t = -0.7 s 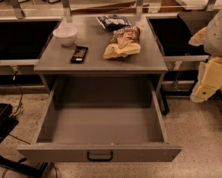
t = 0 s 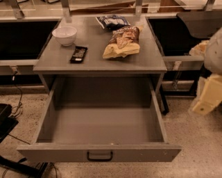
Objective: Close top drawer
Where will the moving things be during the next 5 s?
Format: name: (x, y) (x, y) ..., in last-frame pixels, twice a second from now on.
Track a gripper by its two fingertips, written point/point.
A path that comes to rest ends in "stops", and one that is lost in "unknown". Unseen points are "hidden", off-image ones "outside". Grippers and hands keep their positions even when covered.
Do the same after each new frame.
grey top drawer with black handle: (101, 120) (101, 120) (101, 120) (101, 120) (101, 120) (101, 120) (101, 120) (101, 120) (101, 117) (101, 113) (102, 107)
robot gripper with yellow fingers: (190, 53)/(193, 113) (186, 90)/(183, 131) (182, 127)/(174, 148) (173, 153)/(169, 164) (170, 161)/(167, 168) (166, 161)/(164, 169) (160, 164)/(158, 171) (153, 163)/(151, 170) (145, 157)/(144, 164) (140, 149)/(139, 155) (139, 136)/(138, 142)

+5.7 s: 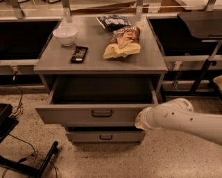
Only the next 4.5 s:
grey top drawer with black handle: (102, 99) (102, 96) (102, 94) (102, 94) (102, 94) (102, 93) (103, 90) stops
robot gripper with yellow fingers: (137, 119)/(136, 124) (133, 113)/(132, 117) (133, 109)/(131, 114) (132, 109)/(131, 114) (132, 109)/(131, 114) (132, 105)/(131, 123) (135, 95)/(133, 129) (134, 100)/(132, 123) (136, 106)/(135, 117) (140, 109)/(139, 114)

